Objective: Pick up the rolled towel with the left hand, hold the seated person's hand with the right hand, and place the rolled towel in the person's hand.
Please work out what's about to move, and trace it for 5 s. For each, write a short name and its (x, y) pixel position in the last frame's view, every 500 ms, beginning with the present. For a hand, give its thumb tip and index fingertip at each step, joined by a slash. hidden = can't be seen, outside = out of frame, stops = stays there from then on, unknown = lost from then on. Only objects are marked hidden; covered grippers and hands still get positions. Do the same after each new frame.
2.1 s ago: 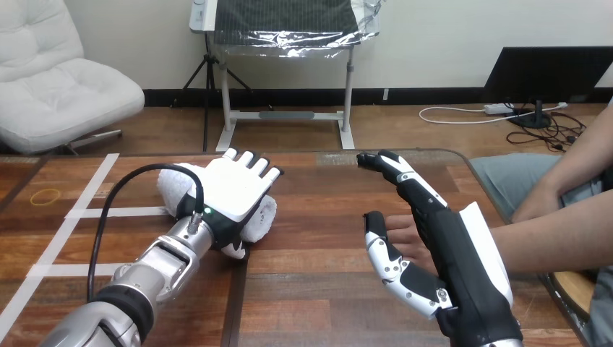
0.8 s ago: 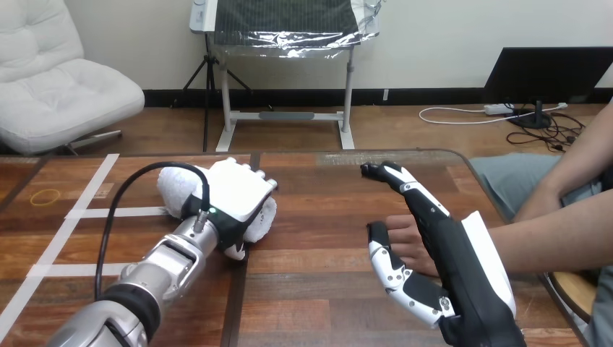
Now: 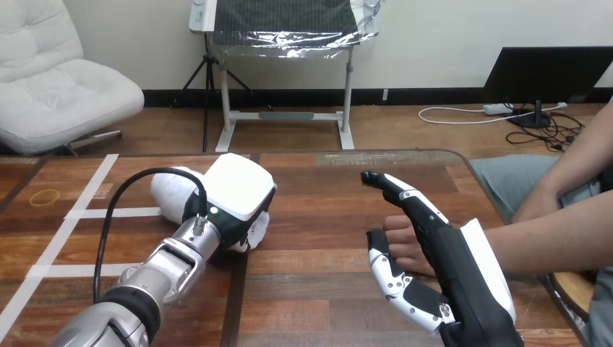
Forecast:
rolled white towel: (211, 208) (194, 217) (194, 216) (198, 214) (199, 214) (205, 213) (218, 207) stops
left robot hand: (248, 248)/(274, 199) (252, 246)/(270, 206) (256, 246)/(273, 210) (260, 241)/(275, 211) (262, 238)/(274, 212) (267, 232)/(274, 209) (293, 243)/(304, 208) (315, 285)/(333, 222) (313, 324)/(340, 236) (280, 328)/(324, 233) (239, 282)/(298, 193)
right robot hand: (374, 231)/(362, 176) (374, 233)/(360, 177) (374, 233)/(359, 178) (373, 234)/(360, 180) (372, 235)/(357, 182) (370, 237)/(353, 185) (369, 238)/(350, 189) (368, 243)/(349, 195) (367, 244)/(348, 197) (366, 242)/(347, 195) (363, 231)/(343, 182)

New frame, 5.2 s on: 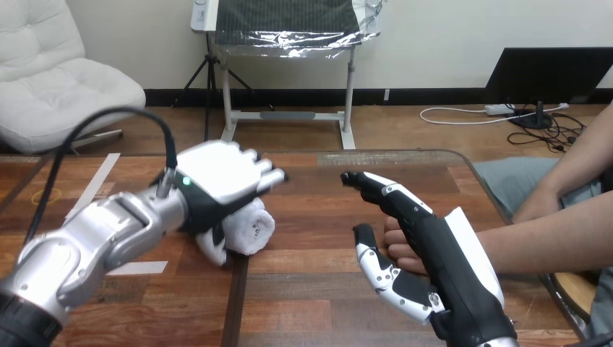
left robot hand: (223, 264)/(287, 177) (217, 260)/(281, 175) (210, 256)/(275, 173) (204, 258)/(265, 180) (204, 265)/(263, 194) (209, 269)/(267, 202) (214, 269)/(270, 200) (214, 266)/(268, 197) (215, 262)/(266, 194) (217, 257)/(263, 195) (221, 252)/(258, 201)
right robot hand: (361, 226)/(342, 177) (361, 226)/(342, 176) (361, 225)/(343, 174) (361, 226)/(343, 175) (361, 229)/(343, 179) (362, 232)/(344, 182) (363, 234)/(345, 185) (369, 237)/(351, 189) (376, 241)/(357, 193) (381, 242)/(363, 194) (385, 241)/(369, 191)

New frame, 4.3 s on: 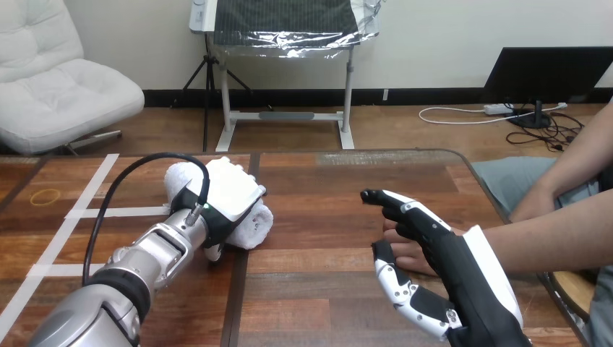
rolled white towel: (218, 204) (213, 208) (208, 212) (202, 216) (205, 216) (212, 217) (227, 214) (255, 204) (284, 197) (295, 190) (296, 192)
left robot hand: (216, 260)/(265, 193) (220, 254)/(260, 199) (224, 249)/(255, 203) (225, 250)/(253, 204) (230, 251)/(256, 206) (238, 250)/(259, 199) (254, 245)/(266, 189) (280, 235)/(277, 177) (308, 228)/(289, 165) (318, 217)/(280, 152) (313, 216)/(265, 155)
right robot hand: (379, 243)/(361, 196) (384, 241)/(367, 192) (387, 241)/(371, 190) (386, 242)/(368, 194) (384, 242)/(365, 196) (384, 238)/(364, 194) (382, 235)/(362, 191) (379, 232)/(358, 189) (377, 228)/(355, 186) (376, 230)/(355, 188) (377, 233)/(362, 184)

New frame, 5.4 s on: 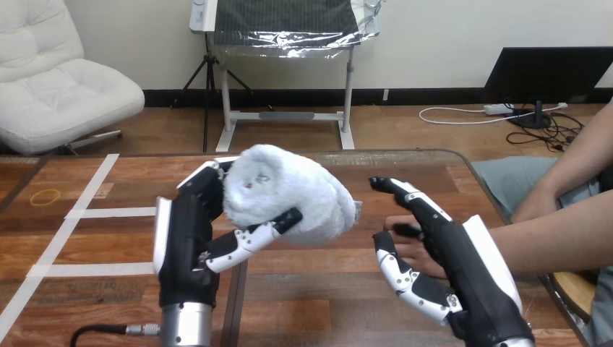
rolled white towel: (290, 195) (273, 182) (269, 173) (272, 183) (270, 194) (271, 197) stops
left robot hand: (301, 213)/(245, 163) (279, 198)/(218, 154) (275, 190)/(209, 148) (276, 199)/(210, 160) (274, 207)/(208, 171) (274, 210)/(209, 173) stops
right robot hand: (380, 234)/(370, 181) (385, 223)/(392, 160) (400, 236)/(410, 158) (435, 267)/(434, 180) (472, 283)/(462, 198) (490, 291)/(473, 207) (503, 298)/(479, 215) (512, 301)/(486, 218) (519, 302)/(494, 220) (524, 300)/(499, 221) (525, 295)/(503, 222)

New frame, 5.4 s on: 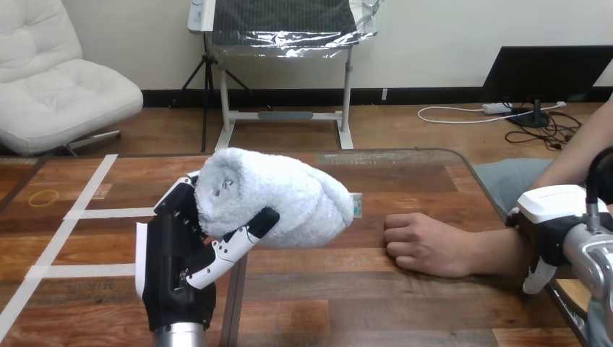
rolled white towel: (273, 199) (272, 206) (271, 212) (267, 214) (263, 212) (262, 213) (267, 215) (276, 220) (287, 221) (298, 219) (308, 214)
left robot hand: (277, 212)/(212, 173) (276, 218)/(211, 181) (275, 225)/(210, 188) (272, 226)/(207, 190) (268, 224)/(202, 189) (267, 225)/(200, 189) (272, 225)/(208, 191) (281, 225)/(221, 194) (291, 222)/(235, 193) (303, 218)/(248, 188) (315, 213)/(260, 182)
right robot hand: (527, 291)/(506, 223) (525, 288)/(505, 223) (523, 285)/(503, 222) (521, 283)/(502, 220) (519, 281)/(501, 219) (517, 280)/(501, 217) (515, 279)/(502, 215) (517, 281)/(506, 213) (519, 277)/(514, 207) (516, 265)/(517, 195) (511, 254)/(514, 182)
person's hand: (405, 220)/(385, 225) (405, 219)/(385, 224) (404, 218)/(384, 224) (404, 217)/(384, 223) (405, 216)/(385, 221) (406, 213)/(386, 219) (407, 211)/(388, 217) (403, 208)/(388, 215) (393, 200)/(381, 205) (377, 184)/(368, 200) (367, 175)/(359, 206)

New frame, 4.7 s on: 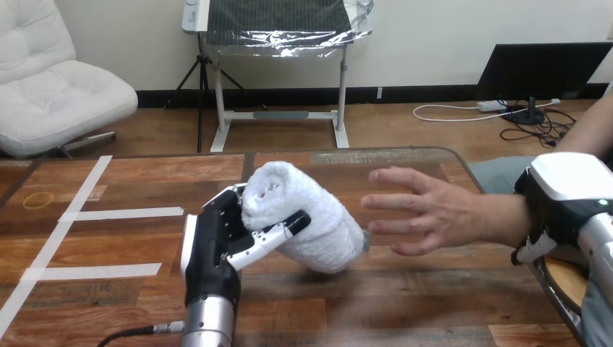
rolled white towel: (303, 218) (311, 212) (322, 214) (329, 215) (331, 215) (332, 215) (332, 215) (333, 215) (336, 213) (338, 206) (339, 197)
left robot hand: (308, 217)/(253, 186) (320, 211)/(264, 179) (332, 213)/(278, 178) (341, 214)/(285, 178) (345, 215)/(288, 178) (346, 216)/(289, 178) (347, 217)/(290, 178) (348, 217)/(291, 178) (351, 217)/(295, 177) (357, 213)/(302, 173) (359, 207)/(305, 167)
right robot hand: (514, 260)/(516, 190) (509, 250)/(512, 177) (502, 242)/(506, 168) (497, 241)/(501, 166) (496, 246)/(499, 170) (494, 248)/(496, 173) (493, 249)/(495, 173) stops
person's hand: (370, 176)/(361, 201) (365, 174)/(358, 210) (358, 170)/(349, 220) (351, 172)/(344, 235) (349, 182)/(344, 253) (344, 185)/(337, 258) (343, 182)/(335, 258) (342, 183)/(333, 261) (343, 185)/(333, 262) (348, 183)/(331, 260) (351, 177)/(329, 243)

